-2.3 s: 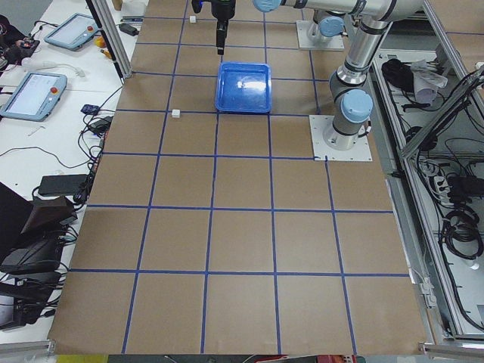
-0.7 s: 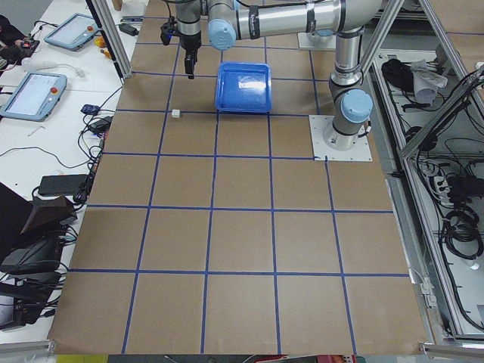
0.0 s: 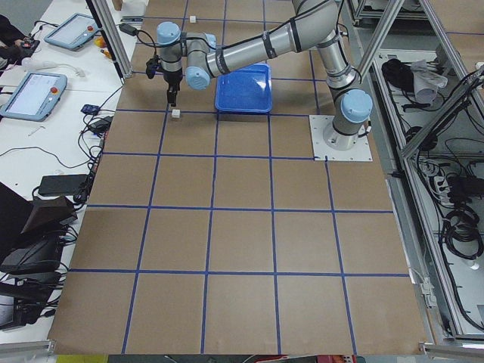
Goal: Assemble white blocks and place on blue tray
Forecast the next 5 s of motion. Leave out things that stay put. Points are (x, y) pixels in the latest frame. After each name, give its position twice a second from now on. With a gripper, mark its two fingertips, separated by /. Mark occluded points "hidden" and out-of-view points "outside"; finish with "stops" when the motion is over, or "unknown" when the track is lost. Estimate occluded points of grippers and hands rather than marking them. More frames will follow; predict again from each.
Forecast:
small white block: (175, 113) (175, 113) (175, 113) (175, 111) (182, 107) (201, 98) (221, 89) (235, 85) (241, 86) stops
robot's left gripper: (173, 110)/(177, 96) (171, 120)/(175, 105) (173, 122)/(177, 108) (174, 119)/(175, 112) (176, 112)/(177, 106) (199, 95)/(200, 90) (222, 93)/(222, 88) (231, 88)/(231, 84) (239, 91)/(239, 86) (241, 91)/(241, 86) (243, 91)/(243, 84)
robot's right gripper: outside outside outside (206, 3)/(192, 1) (202, 7)/(187, 6) (200, 11)/(186, 11) (200, 14)/(186, 15) (201, 17)/(187, 18) (200, 19)/(188, 21) (199, 21)/(190, 22) (197, 21)/(191, 22)

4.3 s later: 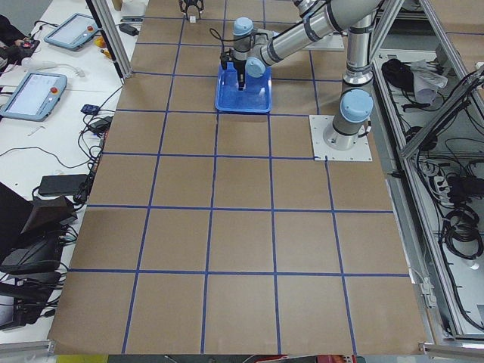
small white block: (193, 19) (193, 17) (192, 15) (193, 16) (195, 22) (210, 33) (224, 42) hidden hidden hidden hidden
robot's left gripper: (240, 91)/(240, 86) (243, 90)/(242, 85) (243, 92)/(242, 80) (237, 90)/(237, 77) (238, 85)/(238, 72) (243, 80)/(242, 67) (232, 77)/(232, 62) (233, 90)/(233, 75) (238, 93)/(237, 84) (242, 92)/(242, 92) (241, 93)/(241, 93)
robot's right gripper: (200, 20)/(188, 22) (197, 22)/(191, 22) (196, 19)/(190, 20) (195, 17)/(189, 18) (198, 24)/(191, 25) (214, 34)/(207, 34) (235, 47)/(228, 46) (245, 59)/(238, 58) (249, 68)/(242, 68) (250, 75)/(243, 75) (250, 79)/(243, 79)

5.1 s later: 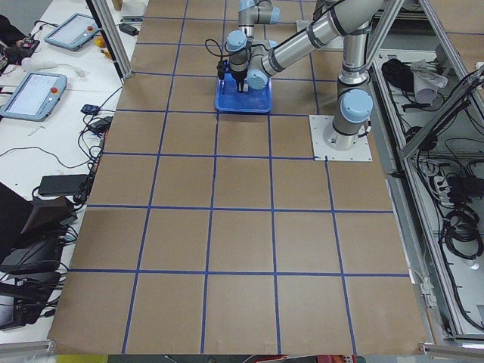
robot's right gripper: (249, 79)/(242, 79) (247, 81)/(240, 80) (247, 82)/(240, 82) (248, 84)/(241, 83) (247, 84)/(241, 84) (247, 84)/(240, 84) (249, 84)/(239, 83) (251, 81)/(235, 80) (245, 77)/(229, 74) (239, 64)/(225, 60) (231, 42)/(221, 37)

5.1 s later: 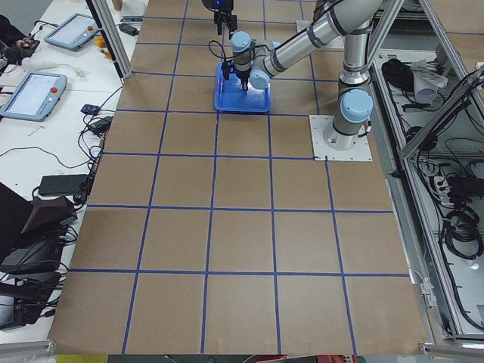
robot's left gripper: (246, 91)/(246, 91) (245, 91)/(245, 91) (245, 91)/(245, 91) (245, 91)/(245, 91) (245, 90)/(245, 90) (245, 90)/(245, 90) (245, 90)/(245, 89) (245, 90)/(245, 89) (244, 89)/(244, 89) (242, 88)/(242, 87) (235, 84)/(235, 82)
robot's right gripper: (230, 35)/(220, 31) (232, 13)/(225, 7) outside outside outside outside outside outside stops

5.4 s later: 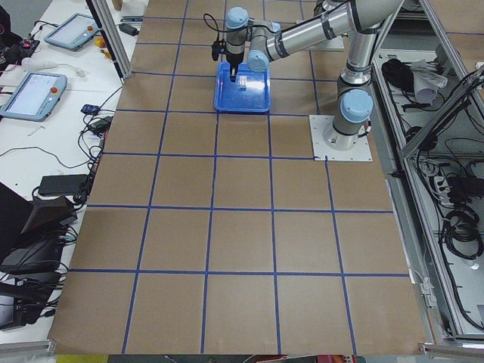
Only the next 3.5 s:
robot's left gripper: (233, 82)/(233, 79) (233, 70)/(234, 66) (239, 58)/(240, 52) (236, 60)/(238, 46) (233, 52)/(235, 37) (229, 54)/(233, 39) stops

